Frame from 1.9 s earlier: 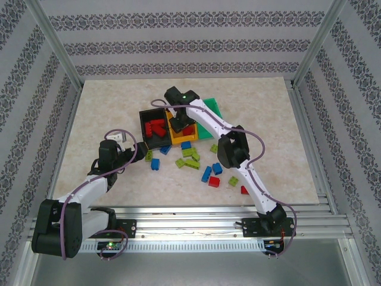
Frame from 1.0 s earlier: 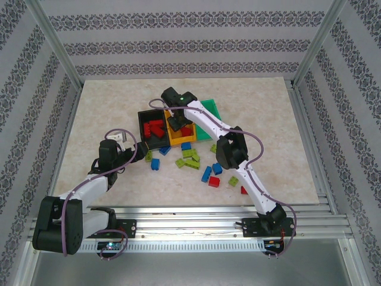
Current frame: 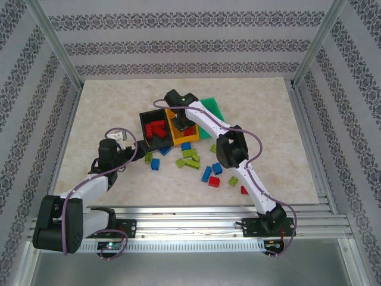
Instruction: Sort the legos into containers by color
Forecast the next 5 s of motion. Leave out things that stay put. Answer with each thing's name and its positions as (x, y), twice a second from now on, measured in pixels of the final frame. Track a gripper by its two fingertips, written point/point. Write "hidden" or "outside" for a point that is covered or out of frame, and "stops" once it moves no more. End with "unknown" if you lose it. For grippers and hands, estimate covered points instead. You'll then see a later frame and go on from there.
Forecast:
black bin: (156, 130) (156, 130) (158, 131) (159, 131) (160, 131) (160, 132) (158, 132) (157, 134) (158, 135) (160, 136) (161, 137)
yellow bin: (182, 124) (183, 125) (184, 125) (185, 123) (185, 123) (185, 123) (183, 124) (182, 126) (183, 126) (186, 130) (188, 134)
green bin: (208, 118) (208, 119) (209, 117) (210, 114) (210, 114) (210, 115) (209, 117) (208, 118) (209, 119) (212, 124) (215, 130)
square red brick: (189, 131) (189, 133) (191, 131) (193, 129) (194, 129) (194, 130) (192, 131) (192, 132) (193, 133) (193, 135) (194, 137)
oblong red brick: hidden hidden hidden hidden hidden hidden (178, 121) (177, 122) (178, 122) (182, 126) (187, 130)
square blue brick: (186, 146) (186, 147) (186, 147) (186, 147) (186, 147) (186, 147) (186, 147) (186, 149) (186, 150) (187, 153) (187, 157)
long lime brick: (192, 164) (192, 164) (192, 164) (192, 164) (192, 164) (192, 164) (192, 164) (192, 164) (193, 165) (194, 169) (195, 173)
oblong lime brick: (189, 153) (189, 154) (189, 154) (189, 154) (189, 154) (189, 154) (189, 154) (189, 155) (190, 156) (191, 160) (192, 164)
small lime brick: (196, 157) (196, 158) (196, 158) (196, 158) (196, 158) (196, 158) (196, 158) (196, 158) (196, 160) (198, 164) (199, 168)
robot's left gripper: (131, 147)/(146, 143) (132, 147)/(146, 143) (132, 147)/(146, 143) (132, 147)/(146, 142) (138, 135)/(151, 128) (139, 133)/(149, 128) (141, 132)/(149, 129) (146, 136)/(153, 133) (147, 137)/(152, 134) stops

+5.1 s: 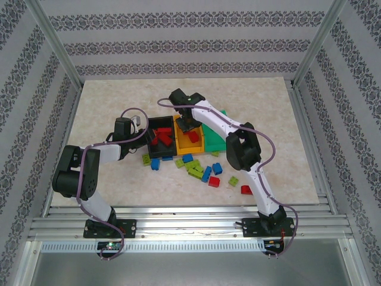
oblong red brick: (188, 130) (187, 130) (187, 131) (186, 130) (178, 128) (164, 132) stops
robot's right gripper: (187, 129)/(193, 126) (184, 129)/(192, 126) (181, 128)/(190, 126) (183, 131)/(186, 130) (180, 116)/(184, 115) (163, 129)/(170, 127) (187, 132)/(194, 130) (187, 136)/(195, 132) (190, 139)/(197, 134) (189, 141)/(195, 137) (191, 137)/(196, 133)

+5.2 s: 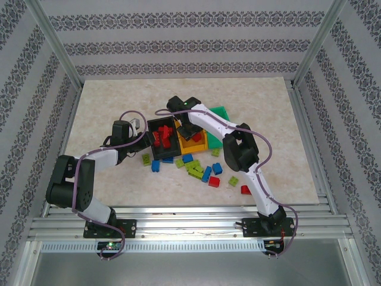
black bin: (164, 138) (164, 138) (161, 138) (161, 138) (161, 138) (161, 138) (161, 138) (162, 136) (163, 135) (162, 132) (159, 126)
yellow bin: (191, 133) (191, 133) (188, 134) (188, 134) (188, 134) (188, 134) (188, 134) (189, 133) (190, 132) (189, 129) (186, 122)
green bin: (217, 127) (217, 128) (214, 129) (214, 129) (214, 129) (214, 129) (215, 128) (216, 128) (217, 128) (215, 125) (212, 118)
square red brick: (196, 137) (194, 140) (188, 142) (189, 142) (189, 142) (189, 141) (187, 137) (178, 130) (168, 134) (169, 140) (166, 134)
oblong red brick: (165, 130) (165, 130) (162, 130) (162, 130) (162, 130) (162, 130) (162, 130) (163, 129) (164, 129) (164, 128) (161, 123)
square blue brick: (188, 158) (188, 158) (188, 158) (188, 158) (188, 158) (188, 158) (188, 158) (188, 158) (188, 158) (186, 155) (181, 148)
robot's left gripper: (149, 140)/(154, 137) (149, 140)/(154, 138) (149, 140)/(153, 138) (149, 140)/(154, 138) (149, 140)/(154, 138) (149, 141)/(154, 138) (149, 141)/(154, 138) (151, 139)/(155, 136) (148, 134)/(154, 130) (140, 128)/(147, 124) (136, 141)/(144, 137)
robot's right gripper: (190, 137)/(197, 132) (190, 139)/(195, 136) (184, 141)/(190, 139) (185, 137)/(192, 134) (186, 141)/(195, 138) (185, 142)/(195, 140) (185, 141)/(189, 140) (172, 123)/(177, 121) (166, 132)/(174, 129) (187, 154)/(195, 152) (183, 147)/(190, 146)

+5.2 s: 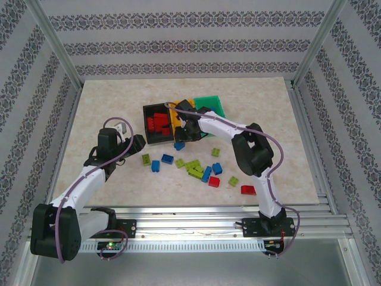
square blue brick: (179, 145) (177, 141) (176, 142) hidden hidden hidden (211, 114) (211, 114) (211, 114) hidden hidden
oblong lime brick: (146, 160) (146, 160) (146, 160) (146, 160) (146, 160) (146, 160) (146, 159) (147, 151) (155, 136) (172, 117) (181, 111)
square lime brick: (215, 153) (215, 153) (215, 153) (215, 153) (215, 153) (215, 153) (215, 153) (215, 153) (215, 153) hidden (186, 108)
robot's left gripper: (135, 143)/(143, 139) (133, 153)/(144, 148) (134, 158)/(144, 153) (133, 160)/(144, 155) (137, 161)/(146, 156) (139, 159)/(149, 153) (142, 159)/(149, 156) (143, 155)/(147, 154) (154, 131)/(158, 130) (169, 109)/(176, 106) (163, 113)/(174, 110)
robot's right gripper: (180, 141)/(186, 140) (179, 140)/(189, 139) (170, 144)/(182, 141) (176, 144)/(181, 143) (197, 112)/(203, 112) (199, 114)/(211, 113) (212, 146)/(223, 145) (210, 152)/(220, 152) (212, 150)/(216, 150) (186, 106)/(192, 106) (192, 123)/(201, 123)

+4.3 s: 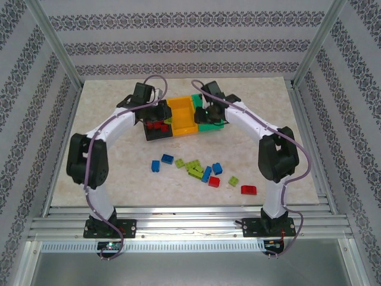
oblong lime brick: (168, 119) (177, 114) stops
square lime brick: (233, 181) (233, 181) (233, 181) (233, 181) hidden hidden (178, 120) stops
long curved red brick: (249, 190) (249, 190) (249, 190) (249, 190) (249, 190) (249, 190) (249, 190) (249, 190) (249, 190) (249, 190) (240, 188)
robot's left gripper: (166, 116)/(170, 114) (166, 109)/(177, 105) (159, 130)/(170, 129) (157, 144)/(168, 143) (156, 146)/(167, 145) (152, 151)/(163, 149) (149, 151)/(160, 148) (153, 150)/(164, 148) (156, 150)/(166, 147) stops
robot's right gripper: (198, 120)/(201, 121) (185, 110)/(194, 110) (208, 144)/(218, 144) (227, 180)/(240, 180) (229, 181)/(236, 182) (212, 148)/(219, 148) (180, 112)/(191, 112) (219, 157)/(233, 157) (241, 188)/(260, 194) (237, 187)/(254, 190) (230, 185)/(245, 187)

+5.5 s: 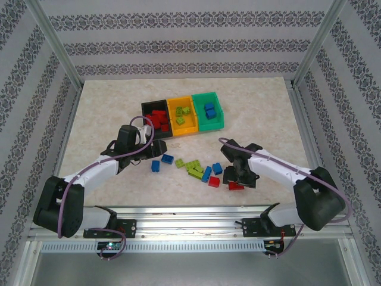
long curved red brick: (236, 185) (232, 178) hidden (155, 122) stops
robot's left gripper: (157, 149)/(166, 147) (157, 148)/(166, 146) (151, 154)/(161, 150) (145, 156)/(154, 152) (144, 159)/(153, 154) (146, 157)/(155, 153) (146, 155)/(155, 151) (146, 156)/(155, 151) (144, 158)/(154, 153) (145, 160)/(154, 155) (144, 168)/(153, 163)
robot's right gripper: (229, 183)/(246, 185) (228, 186)/(240, 187) (197, 141)/(208, 141) (150, 109)/(164, 108) (178, 140)/(193, 138) (212, 184)/(228, 183) (207, 182)/(217, 181) (206, 186)/(220, 185) (207, 189)/(214, 189) (171, 142)/(178, 141) (152, 113)/(164, 111)

